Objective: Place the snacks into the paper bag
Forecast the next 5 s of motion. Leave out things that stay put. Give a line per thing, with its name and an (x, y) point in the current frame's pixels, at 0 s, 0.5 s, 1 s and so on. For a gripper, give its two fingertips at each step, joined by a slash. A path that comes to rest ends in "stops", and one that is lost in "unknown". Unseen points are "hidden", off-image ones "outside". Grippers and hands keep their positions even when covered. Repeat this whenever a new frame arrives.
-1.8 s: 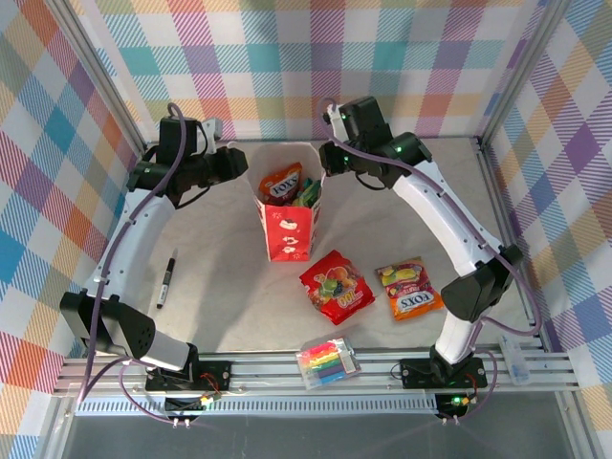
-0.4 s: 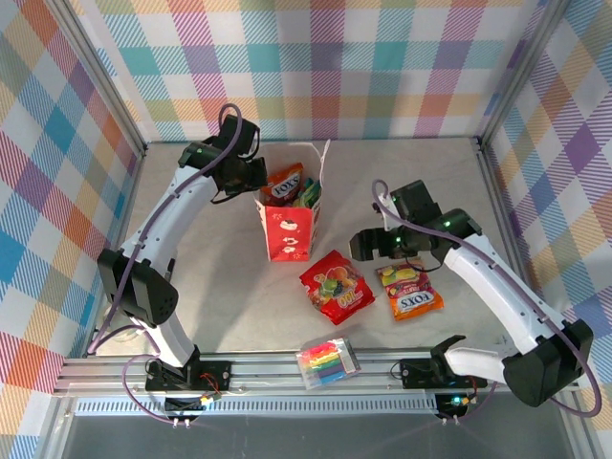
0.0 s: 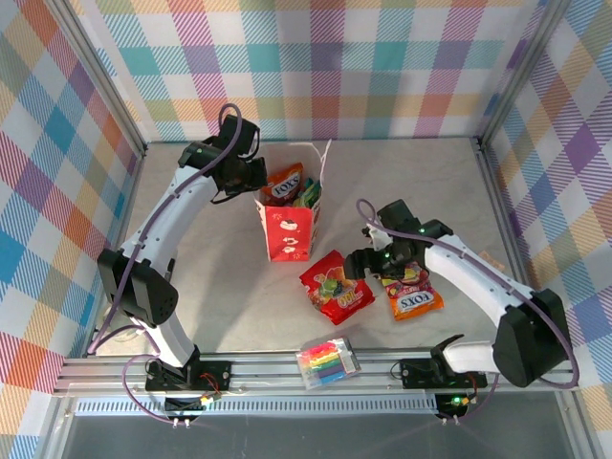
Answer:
red candy packet: (337, 287) (337, 287) (338, 287) (345, 279) (359, 253) (368, 225) (373, 172) (352, 132) (310, 117) (289, 125) (290, 139)
robot's left gripper: (256, 182)/(257, 182) (255, 184)/(257, 184) (247, 190)/(252, 189) (248, 189)/(252, 188) (242, 186)/(251, 183) (247, 183)/(252, 181) stops
robot's right gripper: (347, 275)/(373, 275) (346, 282)/(363, 281) (354, 284)/(354, 284) (359, 275)/(359, 275) (365, 252)/(365, 252) (378, 220)/(379, 220) (395, 171)/(395, 171) (374, 128)/(375, 127) (330, 112)/(331, 112) (303, 123)/(304, 123) (299, 137)/(299, 137)

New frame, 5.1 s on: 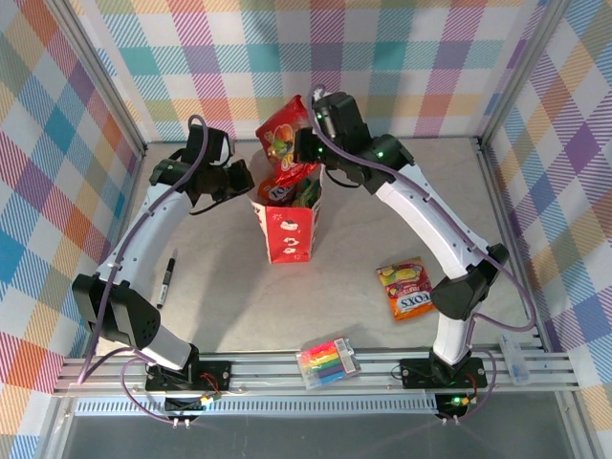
red candy packet: (292, 142) (283, 164) (282, 173) (280, 181) (282, 185) (285, 188) stops
robot's right gripper: (298, 140)/(299, 140) (290, 158)/(291, 158) (295, 175)/(295, 175) (288, 177)/(288, 177) (286, 185)/(290, 185) (295, 165)/(320, 166) (361, 179)/(393, 181) (407, 242)/(440, 255) (414, 271)/(442, 291) (413, 277)/(439, 295) (404, 278)/(424, 294)

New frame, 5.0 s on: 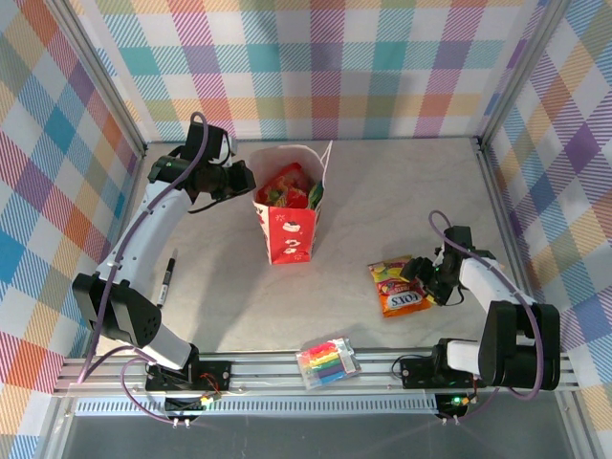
orange Fox's candy packet: (400, 286) (392, 283) (388, 279) (387, 279) (384, 278) (386, 271) (396, 257) (394, 197) (372, 132) (295, 131) (276, 142)
robot's right gripper: (404, 278)/(424, 294) (405, 280)/(416, 290) (404, 271)/(423, 286) (398, 277)/(417, 292) (393, 279)/(402, 287) (398, 275)/(398, 275) (405, 256)/(406, 257) (401, 193)/(401, 193) (381, 120)/(381, 120) (291, 115)/(292, 115) (275, 134)/(276, 134)

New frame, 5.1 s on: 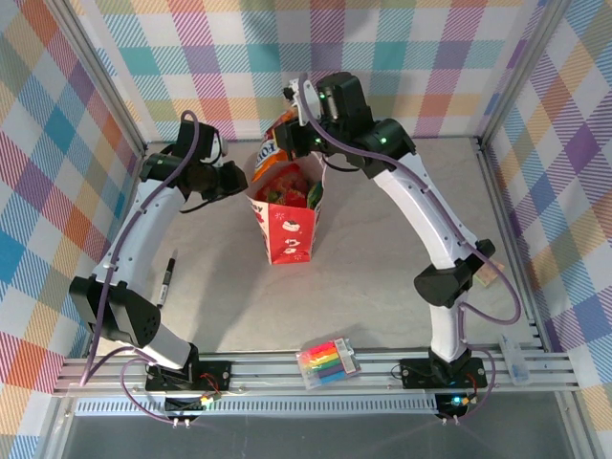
orange Fox's candy packet: (276, 144) (276, 160) (279, 165) (283, 172) (289, 173) (285, 175) (273, 178) (271, 182) (280, 189) stops
robot's left gripper: (237, 188)/(242, 185) (239, 188)/(244, 186) (240, 188)/(246, 185) (240, 187)/(246, 185) (240, 187)/(246, 185) (240, 187)/(246, 185) (239, 188)/(245, 185) (240, 187)/(245, 185) (240, 187)/(245, 185) (239, 187)/(246, 184) (233, 171)/(246, 165)
robot's right gripper: (276, 134)/(276, 134) (275, 148)/(275, 147) (271, 160)/(271, 160) (276, 176)/(277, 176) (287, 165)/(287, 165) (276, 169)/(277, 169) (265, 187)/(265, 186) (268, 187)/(268, 186) (296, 187)/(297, 186) (298, 185)/(314, 177) (293, 171)/(312, 162)

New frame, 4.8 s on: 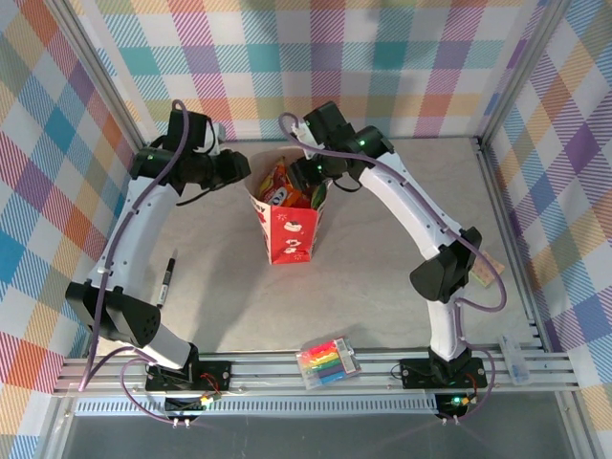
robot's left gripper: (236, 175)/(246, 171) (215, 169)/(235, 163) (154, 193)/(178, 182) (169, 231)/(194, 220) (165, 228)/(197, 215) (174, 216)/(206, 206) (186, 207)/(218, 200) (174, 208)/(208, 201) (182, 235)/(214, 228) (185, 230)/(217, 223) (185, 230)/(217, 224)
robot's right gripper: (294, 179)/(312, 170) (307, 158)/(332, 144) (398, 165)/(436, 160) (408, 222)/(441, 226) (419, 222)/(451, 230) (415, 224)/(446, 230) (409, 220)/(440, 223) (409, 216)/(440, 217) (406, 220)/(436, 221) stops

